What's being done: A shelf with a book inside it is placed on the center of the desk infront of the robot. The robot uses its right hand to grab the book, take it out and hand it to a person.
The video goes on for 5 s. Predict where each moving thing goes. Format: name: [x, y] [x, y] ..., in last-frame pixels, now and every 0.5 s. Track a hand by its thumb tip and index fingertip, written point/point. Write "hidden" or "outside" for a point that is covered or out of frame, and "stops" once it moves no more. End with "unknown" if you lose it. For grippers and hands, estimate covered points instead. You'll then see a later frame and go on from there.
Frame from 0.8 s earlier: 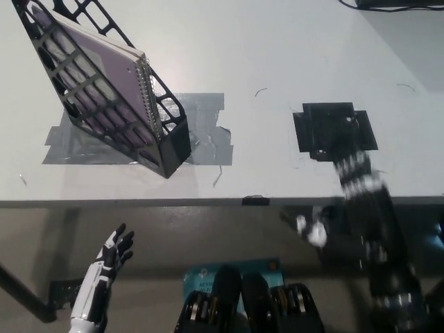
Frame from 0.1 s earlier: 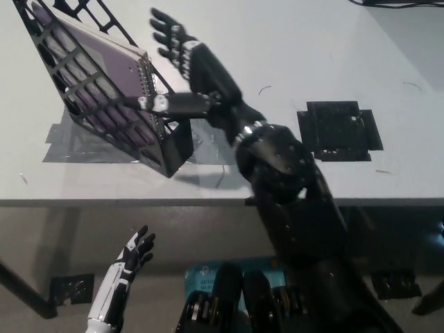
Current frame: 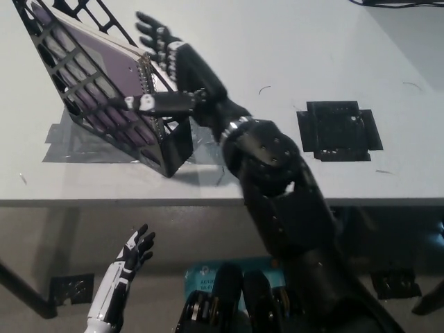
purple spiral notebook: [108, 85] [102, 86] [104, 85] [105, 84] [109, 82] [122, 67] [130, 33] [160, 0] [261, 47] [288, 76] [288, 48]
left robot hand: [137, 234]/[146, 225] [138, 232]/[148, 223] [140, 227]/[150, 218] [141, 224]/[151, 215] [142, 221]/[152, 212] [142, 218]/[153, 209] [145, 216]/[155, 208] [147, 217]/[157, 209] [144, 228]/[154, 219] stops
right robot hand: [110, 103]/[137, 13] [80, 116]/[105, 35] [90, 124]/[117, 57] [98, 123]/[127, 70] [103, 97]/[136, 60] [116, 72]/[152, 47] [143, 25]/[176, 16] [198, 0]/[222, 0] [298, 37]/[296, 46] [326, 68]/[316, 79] [319, 83]/[309, 96]
human hand: outside outside outside outside outside outside outside outside [277, 29]/[255, 21] [274, 43]/[254, 34] outside

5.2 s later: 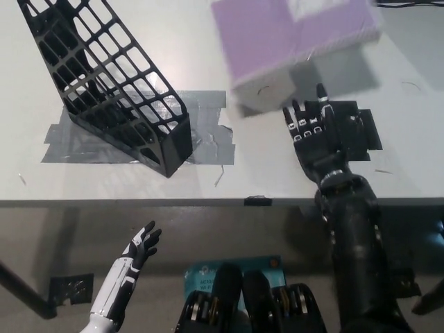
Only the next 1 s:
right robot hand: [320, 85]/[309, 101] [368, 122]/[361, 87] [401, 216]/[382, 171]

